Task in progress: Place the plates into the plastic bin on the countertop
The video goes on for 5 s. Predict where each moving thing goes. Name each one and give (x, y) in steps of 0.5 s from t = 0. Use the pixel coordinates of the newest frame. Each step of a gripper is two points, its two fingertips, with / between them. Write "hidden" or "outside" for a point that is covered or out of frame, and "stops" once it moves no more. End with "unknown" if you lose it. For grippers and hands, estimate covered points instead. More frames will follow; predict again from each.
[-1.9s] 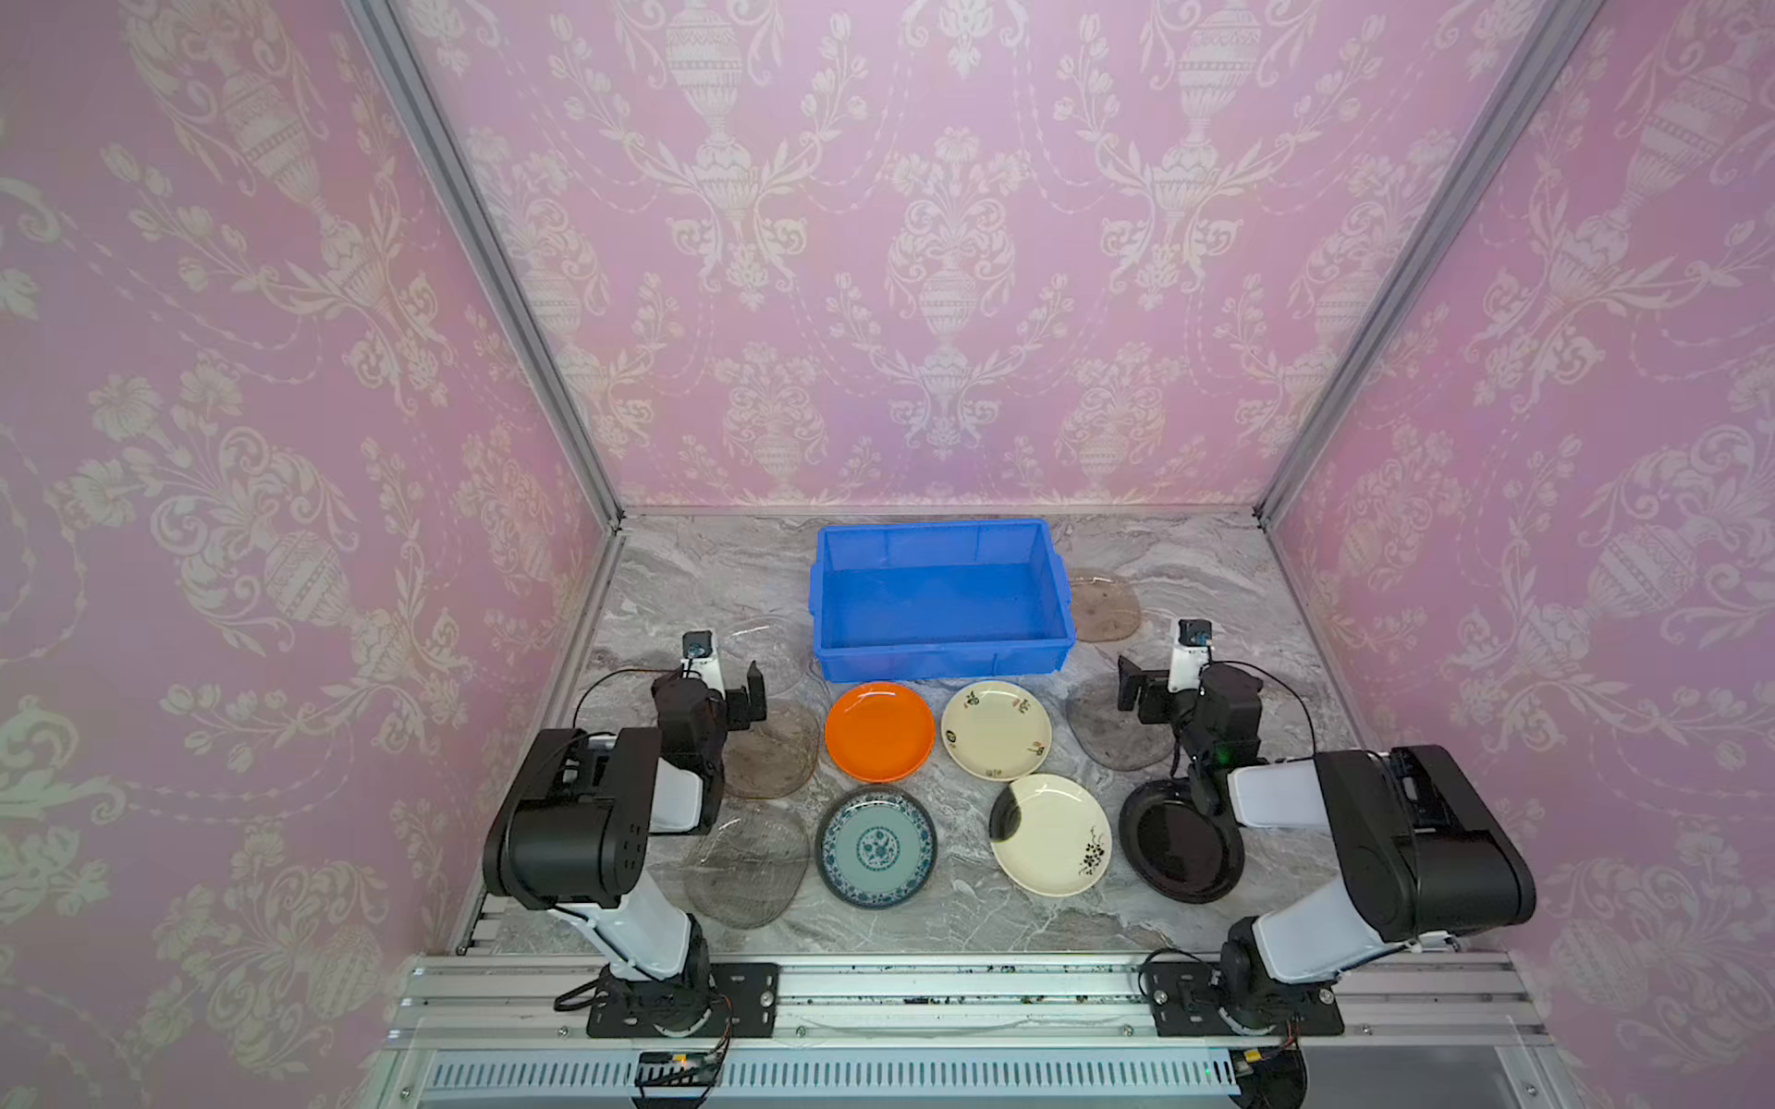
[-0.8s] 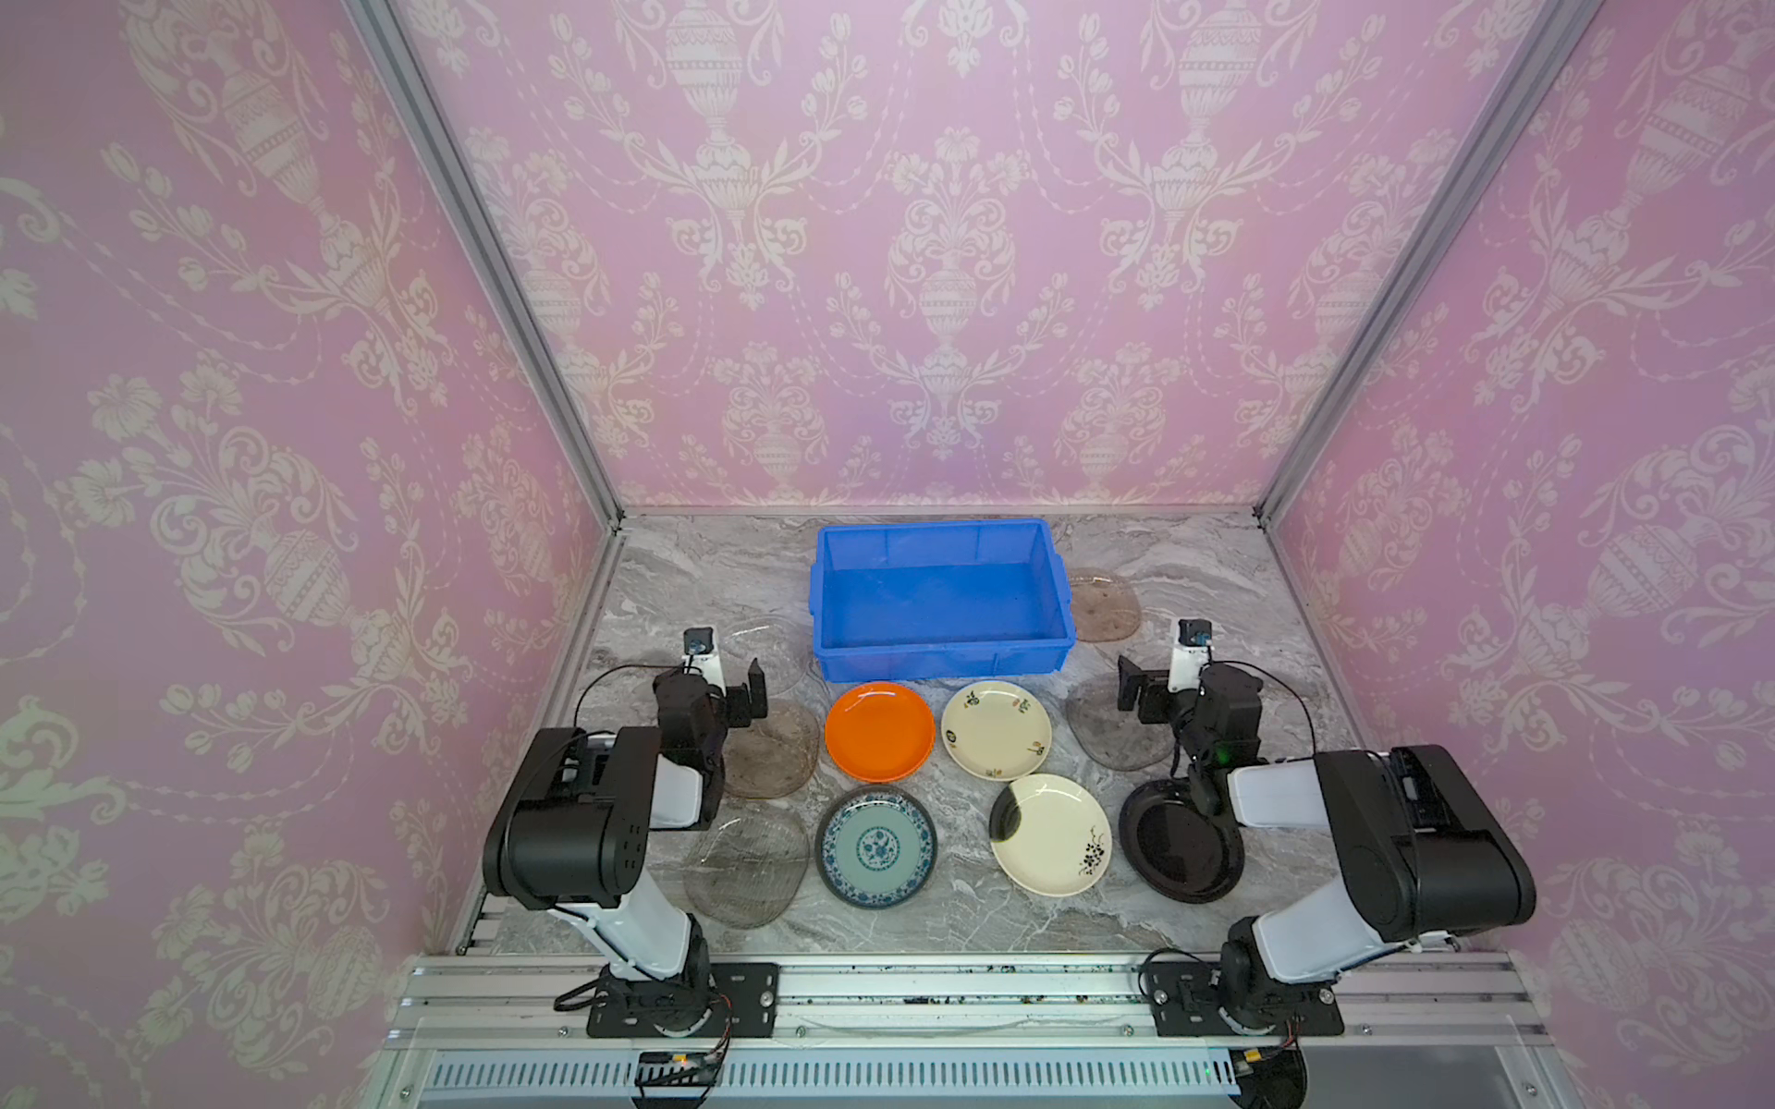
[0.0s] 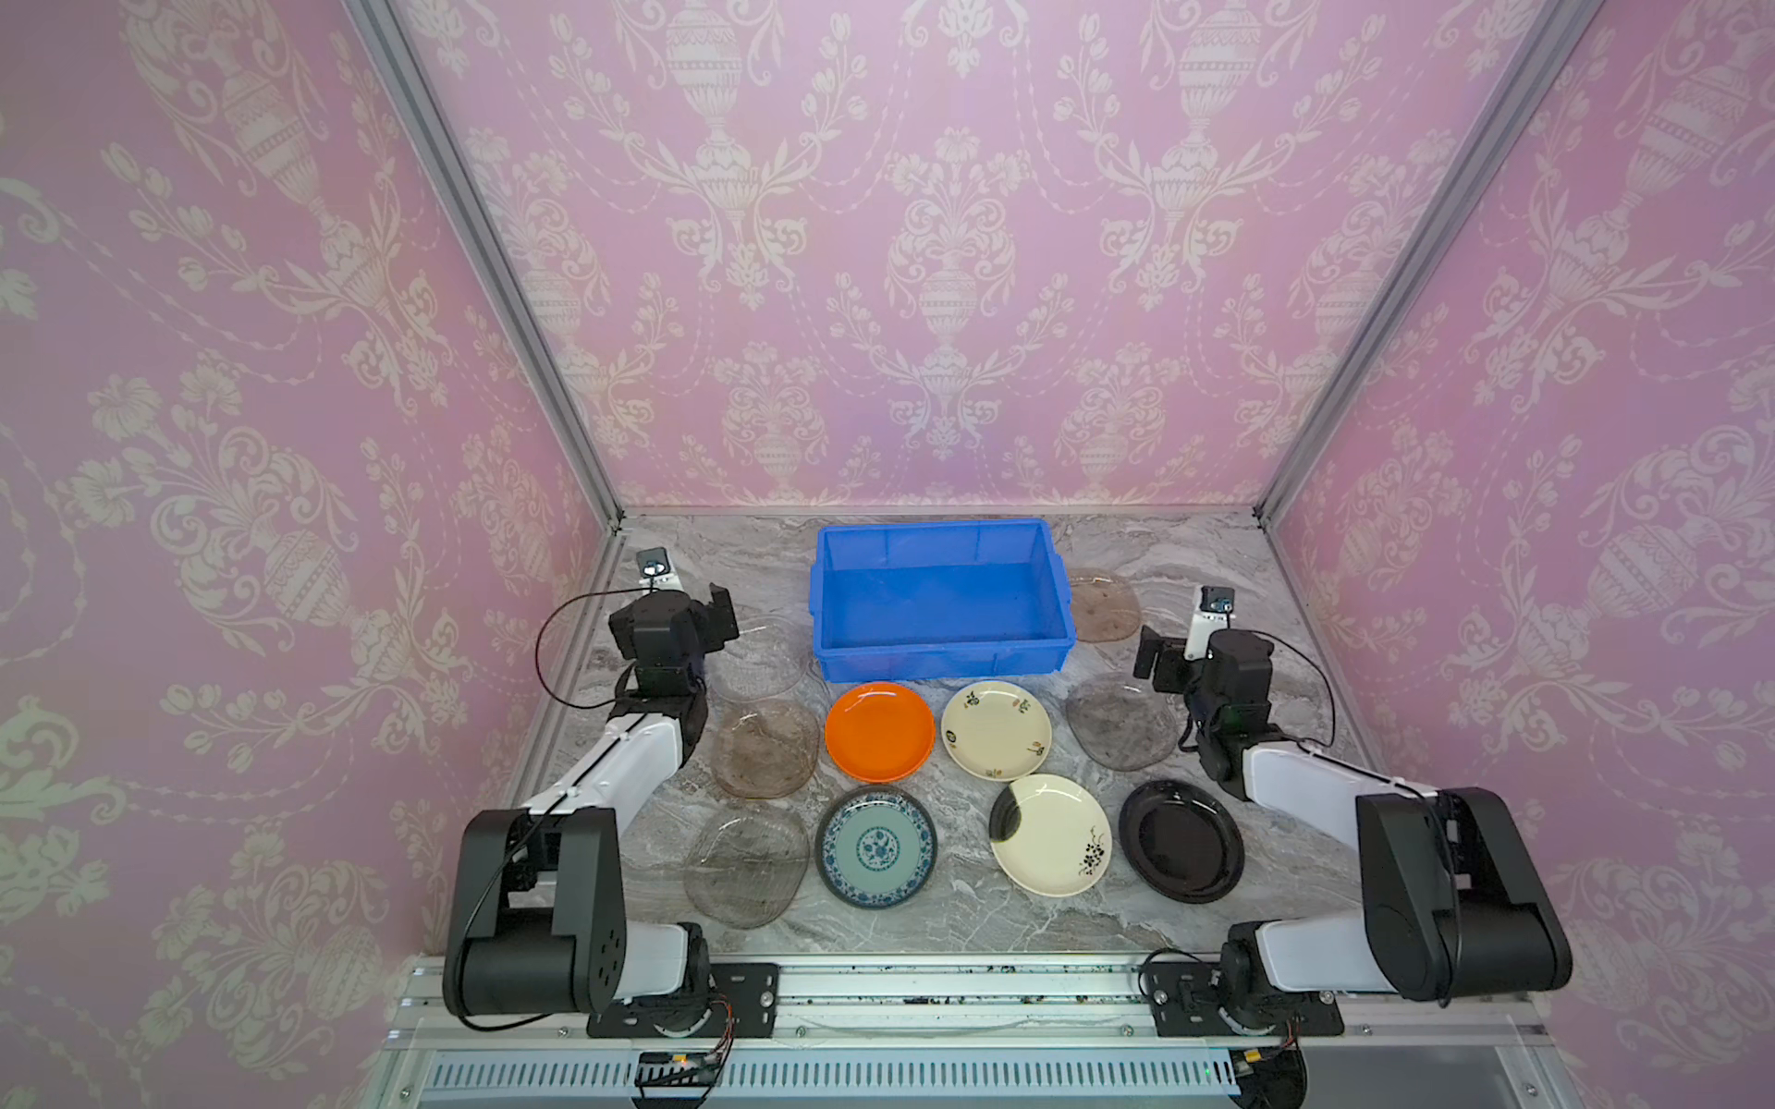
brownish translucent plate: (1098, 604) (1098, 604) (1098, 604) (1098, 604) (1098, 604) (1097, 602) (1113, 590) (1132, 546) (1088, 505) (1024, 523) (984, 547)
robot's left gripper: (640, 605)/(711, 589) (650, 573)/(717, 541) (711, 553)/(773, 527) (748, 559)/(805, 537) (751, 559)/(808, 537) (787, 563)/(838, 541) (816, 548)/(864, 527) (834, 553)/(882, 533) (847, 545)/(894, 528) (865, 555)/(908, 542) (893, 570)/(928, 561)
robot's right gripper: (1145, 629)/(1214, 635) (1148, 555)/(1217, 571) (1139, 578)/(1196, 601) (1140, 591)/(1165, 613) (1137, 605)/(1153, 619) (1134, 620)/(1144, 628) (1146, 619)/(1146, 620) (1185, 543)/(1185, 543) (1143, 510)/(1144, 510) (1059, 536)/(1059, 536) (1029, 556)/(1029, 556)

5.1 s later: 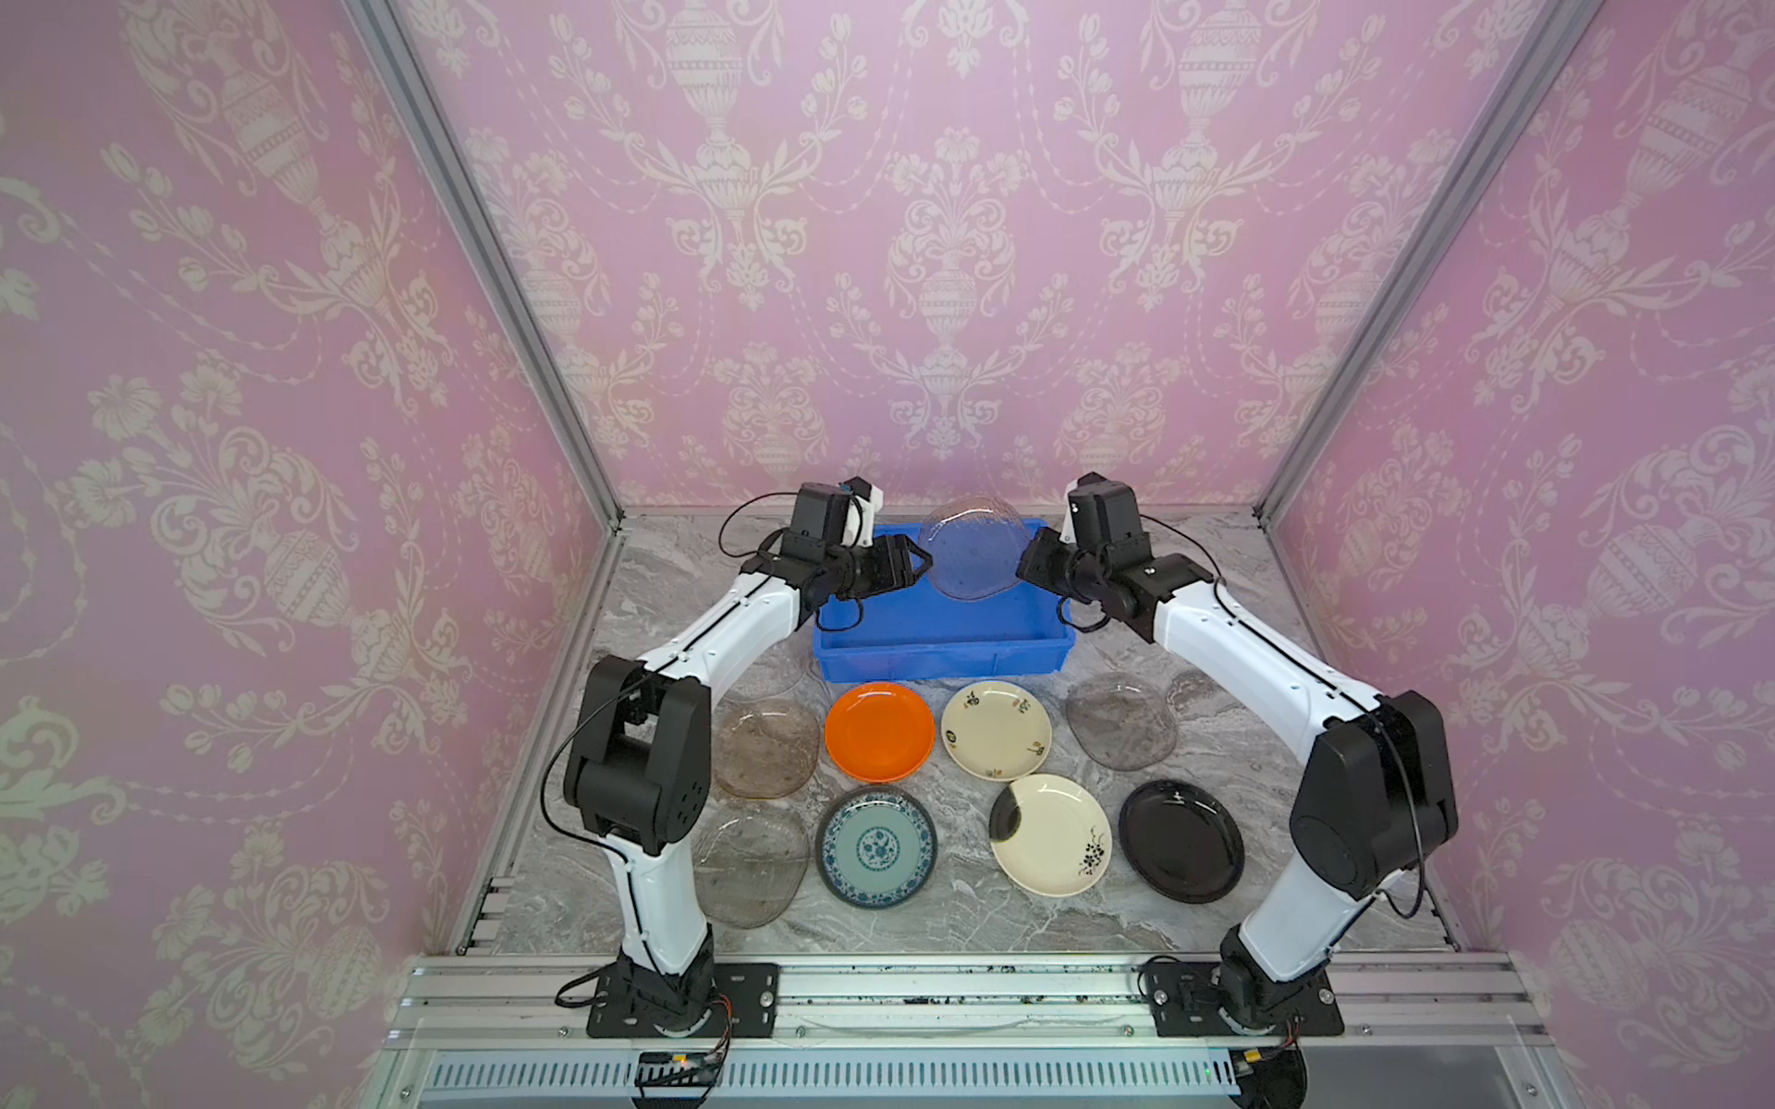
brownish translucent plate: (976, 552) (964, 564) (973, 577) (988, 596) stops
robot's left gripper: (899, 570)/(930, 561) (920, 558)/(922, 557) (929, 559)/(930, 558) (950, 592)/(951, 592) (950, 589)/(959, 587) (940, 575)/(973, 571) (930, 538)/(969, 536) (922, 642)/(960, 648) (965, 767)/(991, 774) (988, 802)/(1006, 805) (993, 804)/(1011, 805)
robot's right gripper: (1025, 555)/(1025, 555) (1011, 568)/(1011, 569) (1070, 562)/(1096, 577) (1085, 565)/(1111, 581) (1072, 583)/(1099, 599) (1057, 604)/(1085, 615) (1096, 753)/(1122, 757) (1103, 792)/(1128, 796) stops

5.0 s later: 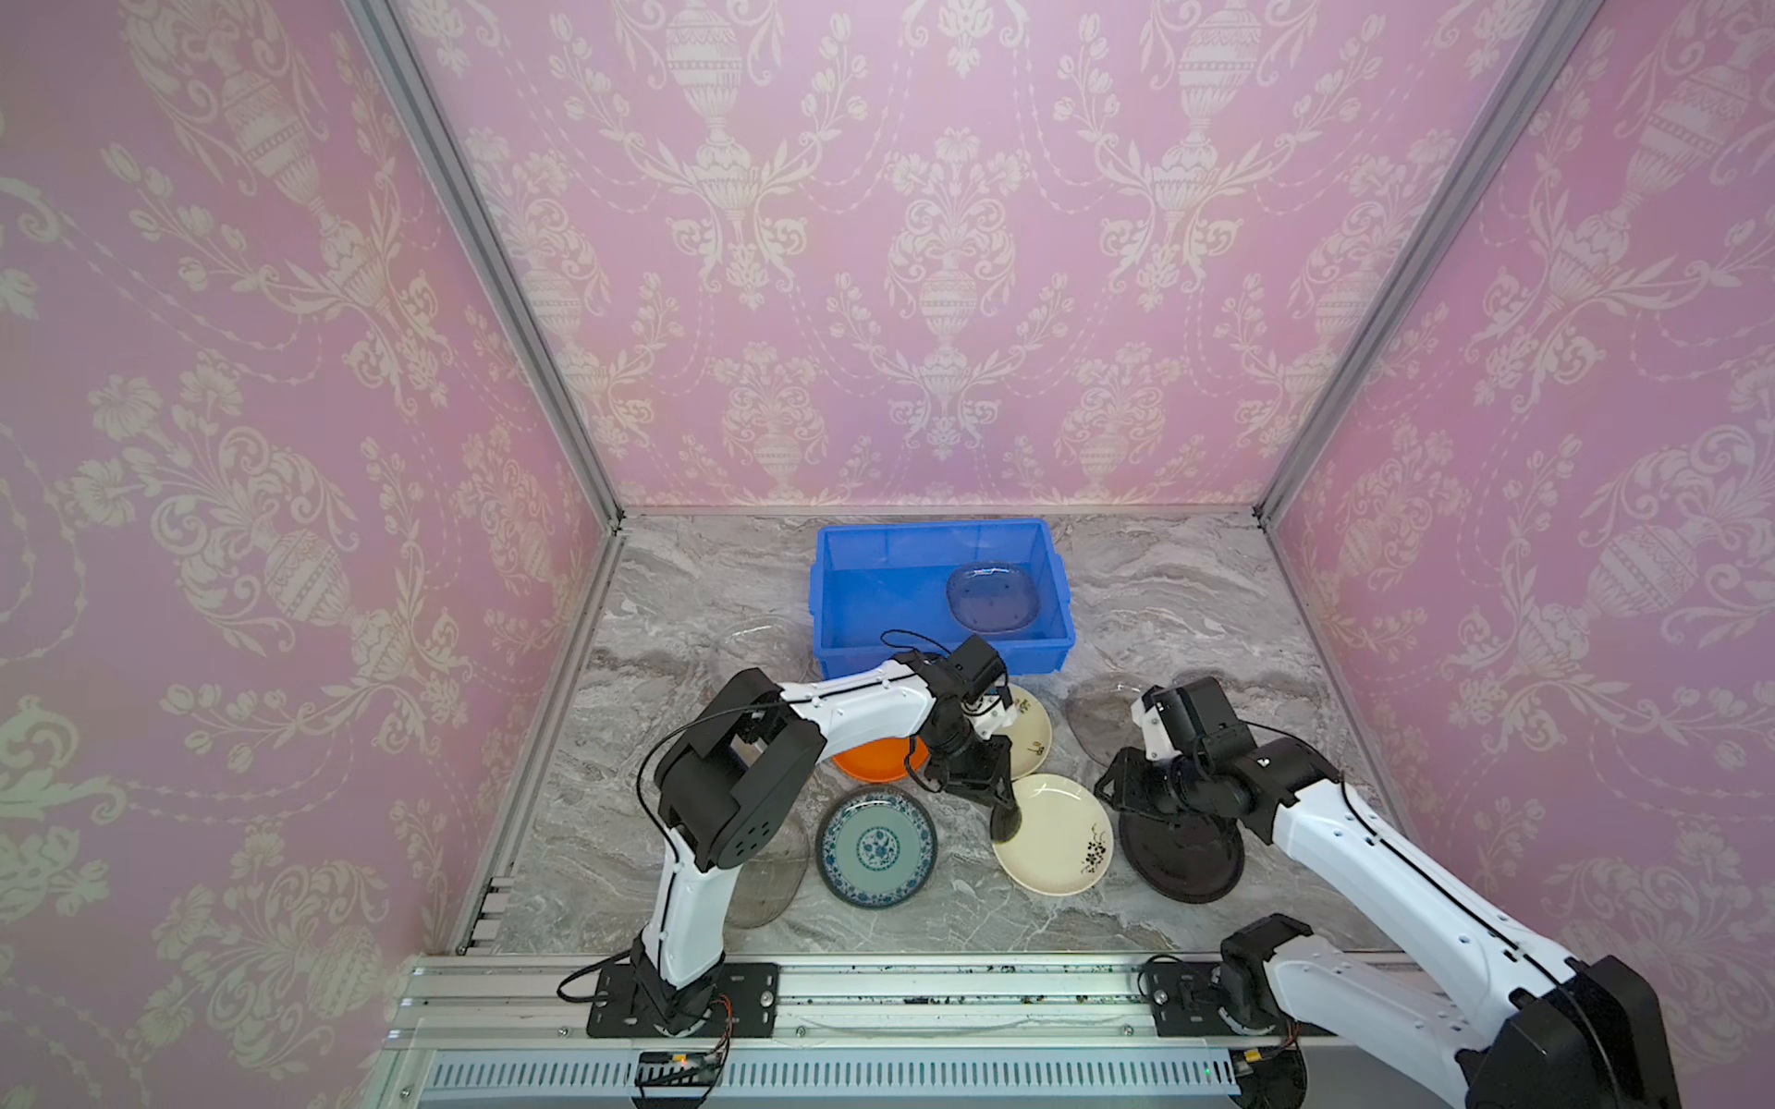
cream plate with dark patch: (1048, 835) (1051, 835) (1060, 828) (1041, 776) (1013, 707) (1007, 660) (990, 631) (947, 565) (898, 592) (879, 605) (879, 607)
robot's left gripper: (993, 804)/(1011, 805) (992, 809)/(1008, 810) (1005, 809)/(1009, 810) (995, 800)/(998, 800) (948, 696)/(951, 696) (958, 656)/(961, 656) (900, 646)/(953, 634) (807, 587)/(868, 568) (805, 597)/(867, 579) (809, 603)/(869, 585) (816, 609)/(877, 593)
robot's right gripper: (1096, 791)/(1118, 798) (1093, 787)/(1115, 794) (1093, 784)/(1114, 790) (1087, 746)/(1109, 752) (1088, 678)/(1115, 685) (1062, 667)/(1069, 669) (1046, 646)/(1047, 646) (991, 559)/(991, 559) (933, 594)/(934, 594) (918, 607)/(923, 608) (910, 601)/(932, 609)

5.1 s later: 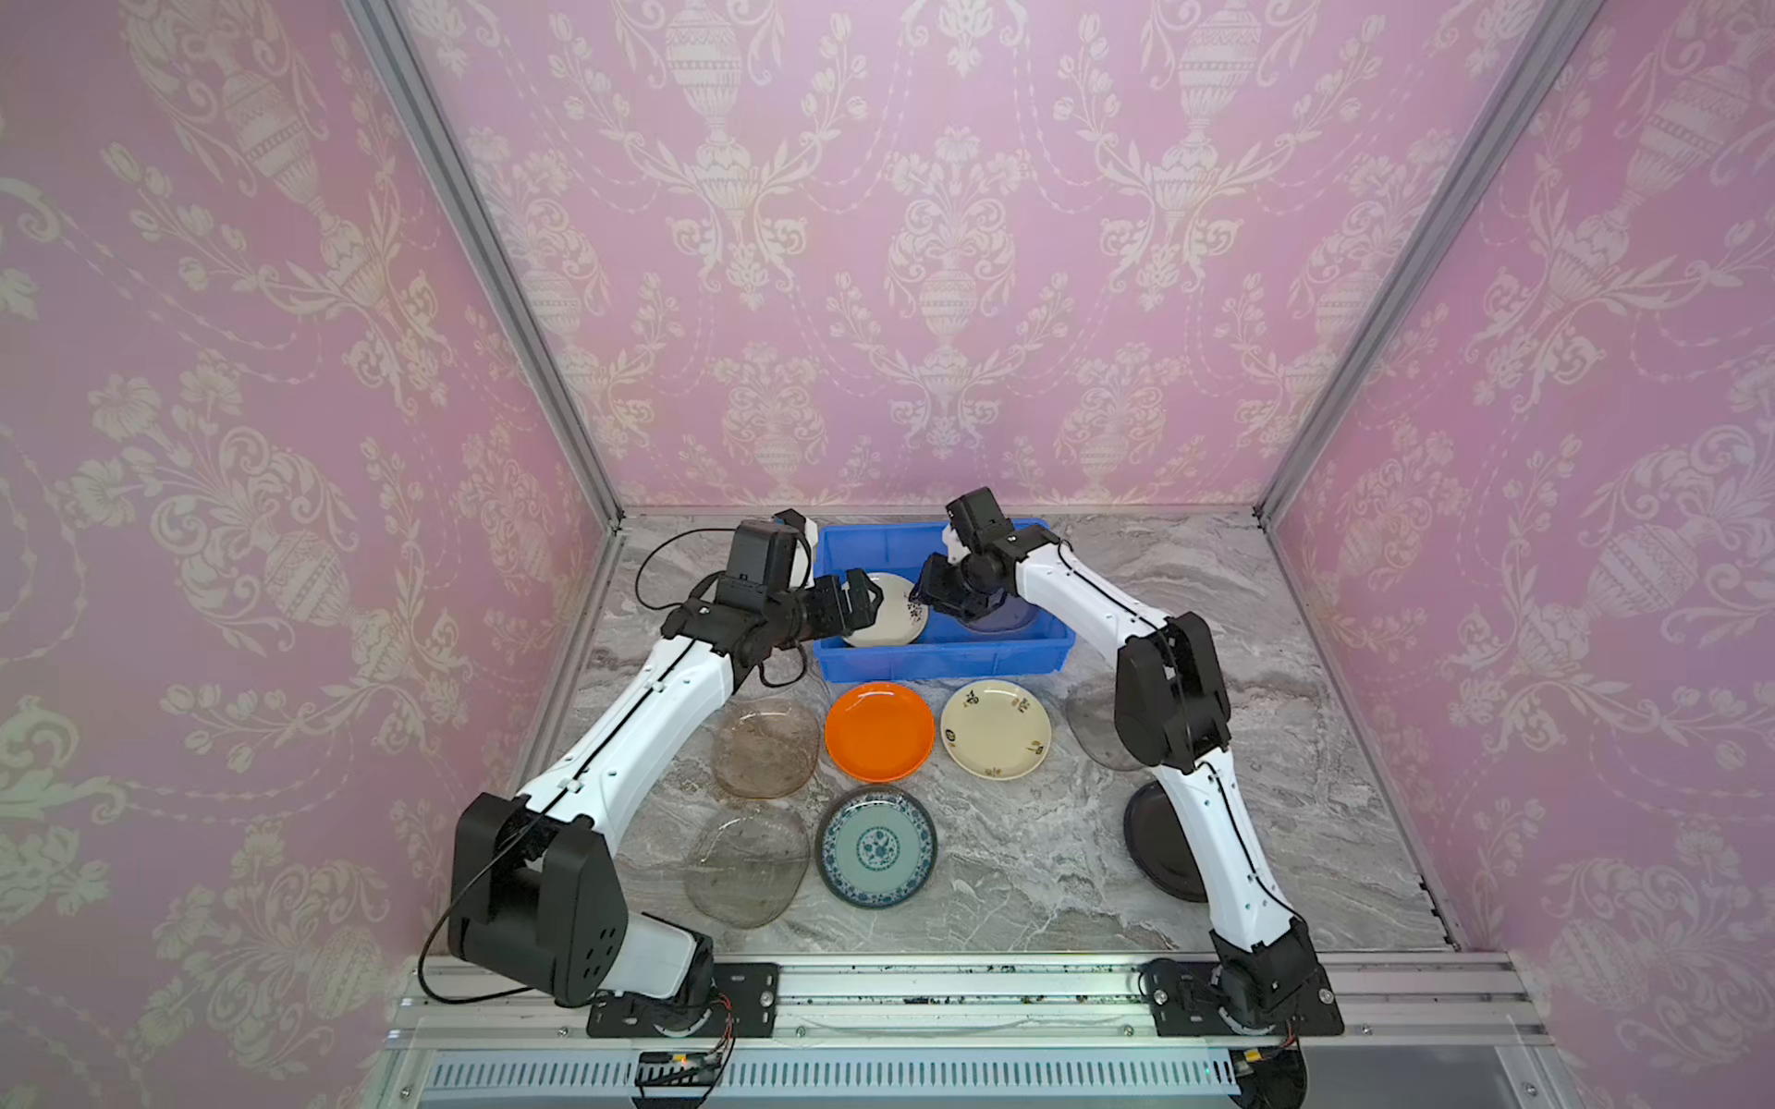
gray translucent plate: (1120, 721) (1120, 721) (1120, 721) (1120, 720) (1120, 718) (1144, 702) (1161, 633) (1059, 622) (1009, 618) (982, 593) (986, 588)
robot's left gripper: (820, 612)/(881, 596) (871, 623)/(930, 619) (938, 633)/(996, 638) (957, 632)/(1011, 637) (964, 632)/(1016, 636) (965, 635)/(1018, 637) (969, 621)/(1022, 624) (946, 604)/(992, 604) (960, 603)/(961, 603) (926, 589)/(928, 589) (931, 588)/(933, 587)
robot's right gripper: (912, 597)/(934, 605) (1002, 554)/(1030, 559) (1165, 699)/(1189, 713) (1165, 736)/(1181, 749) (1167, 744)/(1171, 747) (1196, 734)/(1196, 734) (1248, 638)/(1248, 638) (1102, 633)/(1102, 633) (1066, 616)/(1066, 616) (1096, 584)/(1137, 602) (1114, 598)/(1152, 621)

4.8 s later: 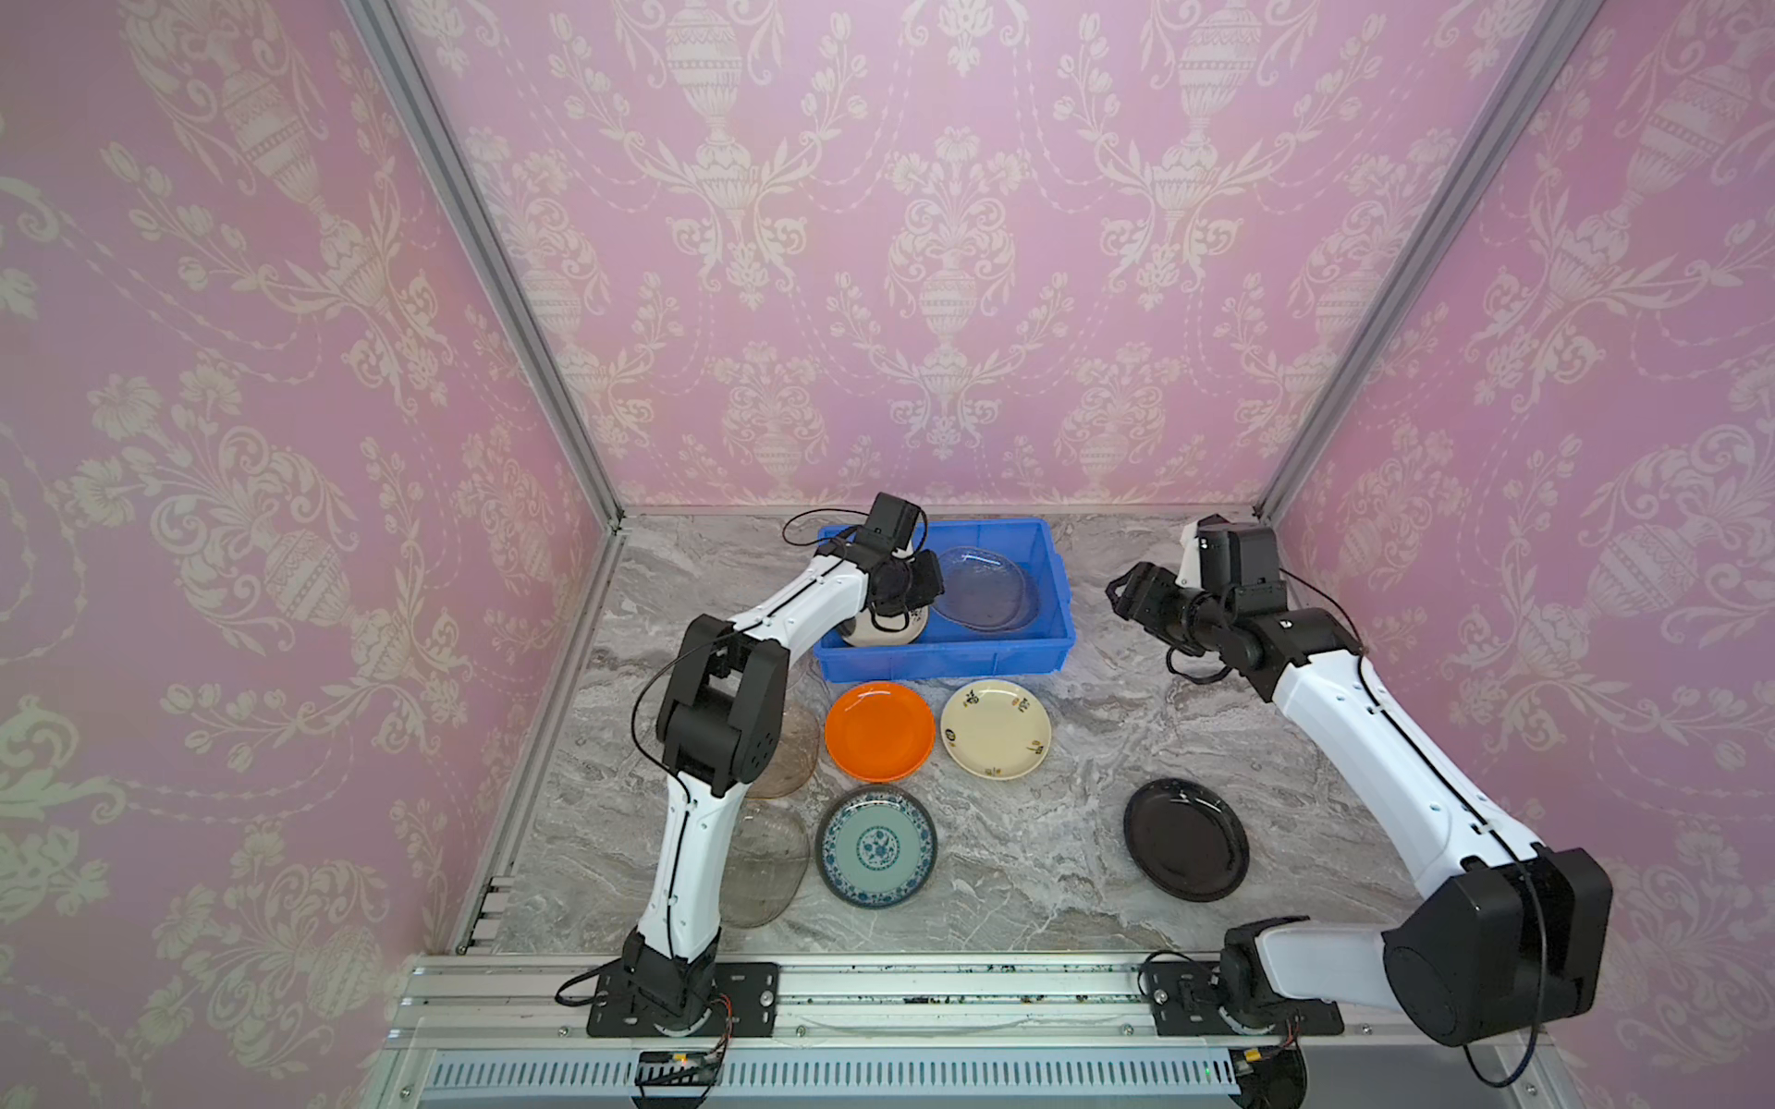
robot's left gripper: (931, 591)/(933, 591) (937, 586)/(938, 585) (957, 580)/(965, 575) (948, 584)/(973, 570) (973, 534)/(1015, 529) (1062, 653)/(1098, 663) (1088, 735)/(1118, 747) (1129, 782)/(1155, 793) (1115, 801)/(1137, 810) (1126, 808)/(1142, 814) (1130, 813)/(1137, 815)
robot's right gripper: (1111, 588)/(1148, 610) (1109, 615)/(1147, 638) (1115, 619)/(1152, 643) (1118, 618)/(1155, 643) (1147, 625)/(1184, 650) (1183, 645)/(1215, 676) (1187, 647)/(1215, 680) (1197, 648)/(1220, 681) stops

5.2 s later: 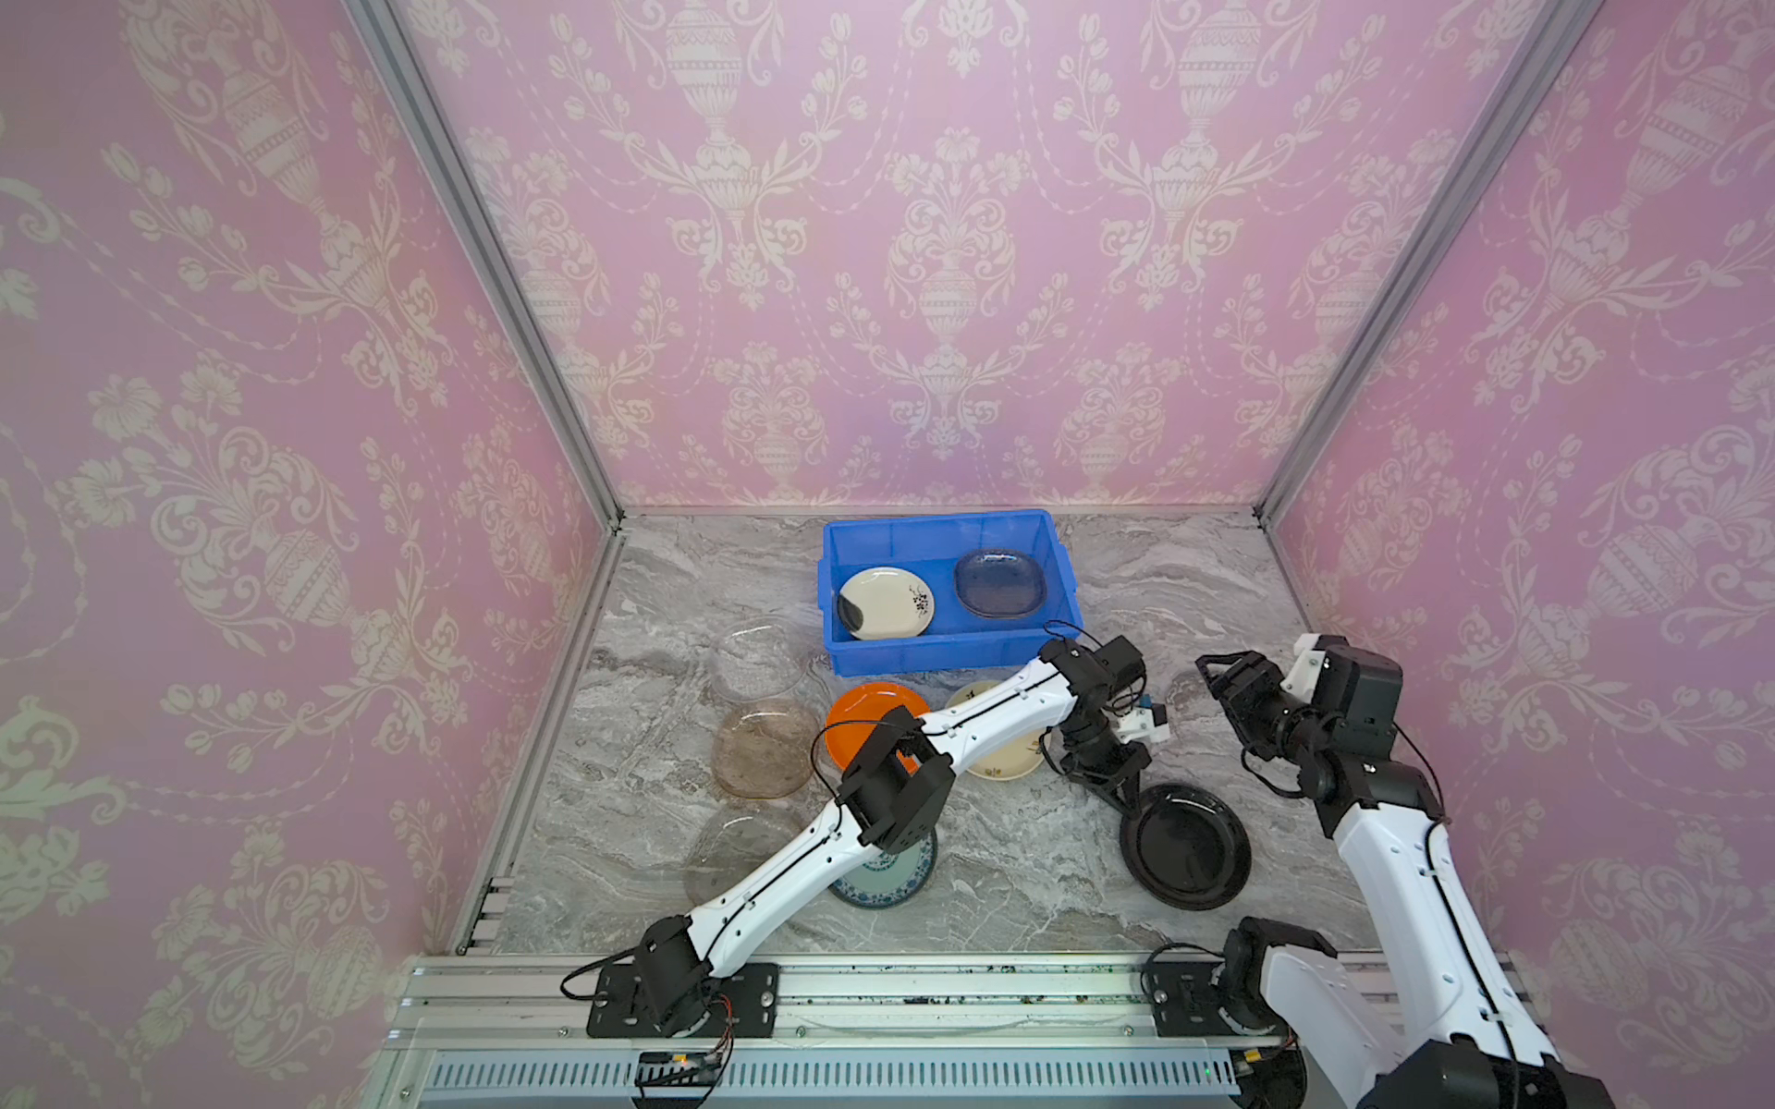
black plate: (1184, 846) (1160, 792) (1074, 664) (1010, 607) (993, 578) (985, 559) (933, 565) (892, 586) stops
robot's left gripper: (1133, 813)/(1134, 814) (1110, 766)/(1112, 767) (1021, 621)/(1023, 622) (948, 614)/(950, 613) (947, 600)/(948, 599) (889, 611)/(934, 587) (856, 618)/(907, 600) stops
robot's right gripper: (1201, 660)/(1221, 693) (1217, 636)/(1241, 669) (1231, 566)/(1255, 595) (1072, 600)/(1094, 615) (1034, 600)/(1049, 608) (1024, 570)/(1025, 571) (969, 570)/(969, 571) (922, 589)/(923, 589) (916, 591)/(926, 596) (924, 579)/(949, 588) (980, 541)/(1009, 548)

